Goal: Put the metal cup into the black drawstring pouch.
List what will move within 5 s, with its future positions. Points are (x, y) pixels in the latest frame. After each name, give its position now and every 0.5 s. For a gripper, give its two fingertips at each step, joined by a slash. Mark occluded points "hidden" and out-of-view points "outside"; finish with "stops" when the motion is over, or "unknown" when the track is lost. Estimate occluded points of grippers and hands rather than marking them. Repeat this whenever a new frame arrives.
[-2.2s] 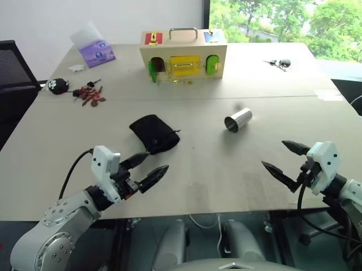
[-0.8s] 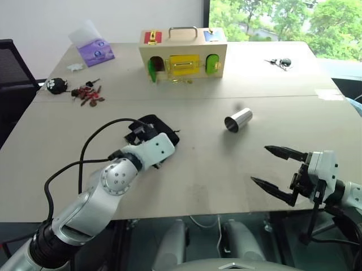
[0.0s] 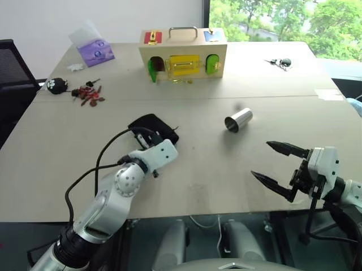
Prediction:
black drawstring pouch: (153, 133) (146, 130) (142, 130) (137, 130) (134, 130) (133, 130) (138, 128) (145, 125) (150, 111) (158, 121) (167, 128)
left gripper: (144, 134)/(149, 138) (141, 130)/(144, 132) (140, 129)/(143, 130) (136, 131)/(142, 136) (126, 129)/(140, 140) (127, 123)/(140, 136) (134, 120)/(142, 128) (140, 117)/(144, 121) (136, 105)/(138, 109) (147, 113)/(150, 116) (164, 123)/(167, 125)
right gripper: (266, 142)/(251, 171) (262, 126)/(245, 152) (253, 112)/(236, 136) (243, 114)/(226, 137) (241, 117)/(224, 141) (241, 118)/(225, 141) (242, 119)/(225, 142) (243, 119)/(226, 142) (245, 114)/(227, 137) (244, 109)/(229, 127) (236, 118)/(231, 130)

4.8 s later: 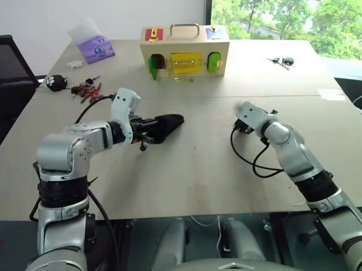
black drawstring pouch: (162, 128) (173, 130) (181, 130) (175, 131) (170, 131) (169, 128) (167, 124) (158, 116) (149, 108) (144, 102) (141, 103)
metal cup: hidden (218, 140) (199, 145) (193, 143) (186, 137) hidden hidden hidden hidden (161, 104) (157, 103)
left gripper: (155, 120)/(158, 122) (177, 127)/(180, 129) (186, 129)/(189, 133) (184, 131)/(188, 135) (184, 131)/(188, 136) (183, 129)/(188, 134) (182, 128)/(188, 133) (173, 115)/(179, 119) (163, 100)/(168, 103) (153, 84)/(158, 86) (143, 82)/(149, 83)
right gripper: (247, 112)/(236, 123) (219, 128)/(223, 140) (202, 134)/(205, 146) (195, 134)/(197, 145) (185, 129)/(186, 138) (179, 124)/(180, 133) (173, 119)/(173, 127) (180, 120)/(175, 130) (190, 123)/(179, 136) (192, 126)/(176, 142) (181, 123)/(173, 131)

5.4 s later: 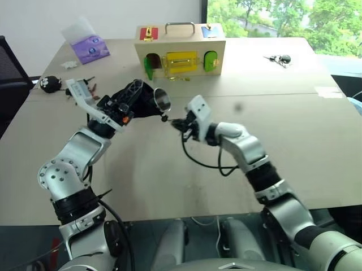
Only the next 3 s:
black drawstring pouch: (139, 103) (200, 108) (205, 112) (204, 112) (195, 113) (189, 116) (188, 116)
metal cup: (153, 102) (206, 102) (207, 112) hidden hidden hidden hidden
left gripper: (136, 80)/(141, 81) (140, 96)/(144, 96) (183, 81)/(192, 86) (201, 79)/(208, 84) (197, 86)/(201, 89) (197, 107)/(203, 109) (157, 129)/(175, 139)
right gripper: (172, 120)/(171, 123) (196, 53)/(194, 58) (193, 48)/(193, 54) (197, 43)/(197, 49) (247, 3)/(248, 8) (267, 100)/(266, 103) (274, 125)/(256, 141)

